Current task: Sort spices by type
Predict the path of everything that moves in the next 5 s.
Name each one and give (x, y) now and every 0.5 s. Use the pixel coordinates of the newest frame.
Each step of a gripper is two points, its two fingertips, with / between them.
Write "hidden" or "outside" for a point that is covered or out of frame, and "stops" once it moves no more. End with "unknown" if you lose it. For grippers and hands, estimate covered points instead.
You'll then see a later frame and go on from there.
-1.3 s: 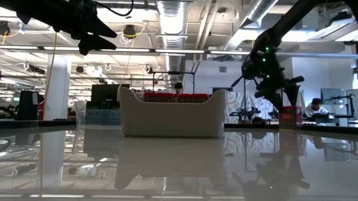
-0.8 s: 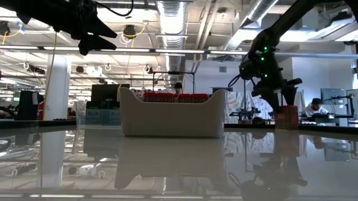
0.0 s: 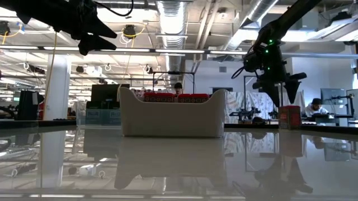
red spice tin: (290, 118) (289, 118) (288, 118) (286, 114) (280, 96) (276, 84) (273, 77) (265, 76) (256, 75) (228, 58) (193, 19)
robot's left gripper: (115, 45)/(116, 35) (115, 45)/(116, 35) (115, 46)/(116, 36) (115, 46)/(115, 36) (115, 46)/(115, 37) (116, 47)/(115, 38) (108, 50)/(103, 41) (95, 42)/(87, 32) (94, 44)/(84, 33) (92, 55)/(82, 48) (92, 56)/(82, 48)
robot's right gripper: (280, 107)/(294, 104) (283, 111)/(298, 106) (285, 115)/(300, 110) (285, 115)/(296, 112) (278, 100)/(290, 97) (275, 76)/(289, 74) (270, 73)/(284, 72) (259, 72)/(270, 73) (255, 70)/(264, 73) (229, 55)/(234, 62) (197, 7)/(200, 20)

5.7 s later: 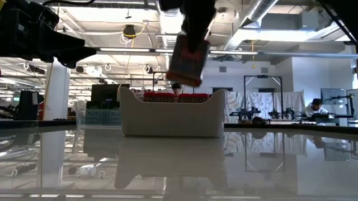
red spice tin: (189, 60) (194, 87) (197, 109) stops
robot's right gripper: (195, 50)/(194, 56) (199, 79)/(196, 81) (203, 102)/(201, 101) (201, 103)/(198, 101) (201, 103)/(199, 101) (202, 103)/(199, 101) (201, 92)/(199, 91) (223, 23)/(221, 32) (268, 35)/(265, 41) (270, 82)/(267, 86) (278, 113)/(274, 114)

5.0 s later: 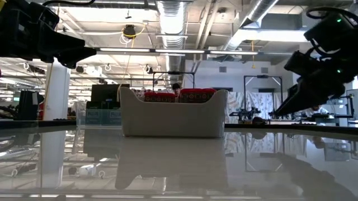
robot's right gripper: (278, 113)/(274, 114) (283, 98)/(277, 105) (282, 73)/(274, 84) (288, 64)/(276, 76) stops

